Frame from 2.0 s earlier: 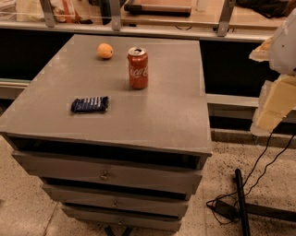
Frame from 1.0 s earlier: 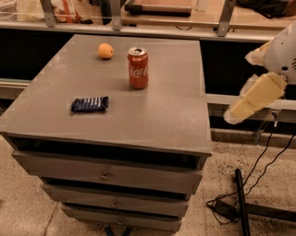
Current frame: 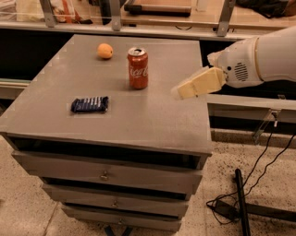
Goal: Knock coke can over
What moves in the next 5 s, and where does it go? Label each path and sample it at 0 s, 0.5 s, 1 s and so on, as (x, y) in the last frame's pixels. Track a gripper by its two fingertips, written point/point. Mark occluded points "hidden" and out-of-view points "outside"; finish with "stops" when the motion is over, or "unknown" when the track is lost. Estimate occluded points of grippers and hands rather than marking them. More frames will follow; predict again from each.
robot gripper: (174, 94)/(209, 57) (171, 92)/(207, 57) (159, 89)/(200, 57) (149, 80)/(197, 50) (141, 77)/(191, 48) (136, 78)/(183, 51) (131, 79)/(175, 53) (125, 77)/(165, 52) (122, 75)/(160, 52) (120, 73)/(154, 52) (122, 68)/(141, 56)

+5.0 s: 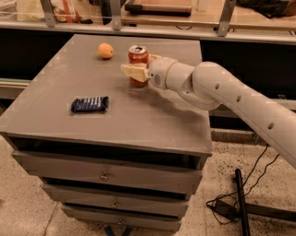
red coke can: (139, 66) (143, 60) (149, 44) (153, 31) (152, 24) (144, 32) (140, 47) (141, 56) (142, 65) (142, 67) (142, 69)
robot gripper: (122, 68)/(141, 56) (128, 63)/(141, 51) (136, 50)/(148, 34) (140, 41)/(148, 21) (141, 37)/(146, 15) (137, 48)/(138, 25) (135, 63)/(133, 41) (137, 71)/(133, 50) (139, 80)/(133, 59) (140, 83)/(133, 61) (141, 86)/(133, 63)

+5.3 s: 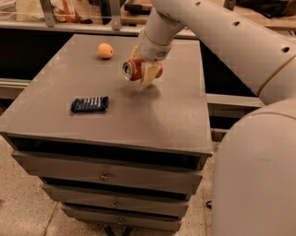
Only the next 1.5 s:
red coke can: (142, 70) (143, 82) (145, 87) (147, 88)
robot gripper: (142, 88)/(133, 65) (150, 95)/(128, 54) (154, 97)/(126, 50) (154, 97)/(127, 50)

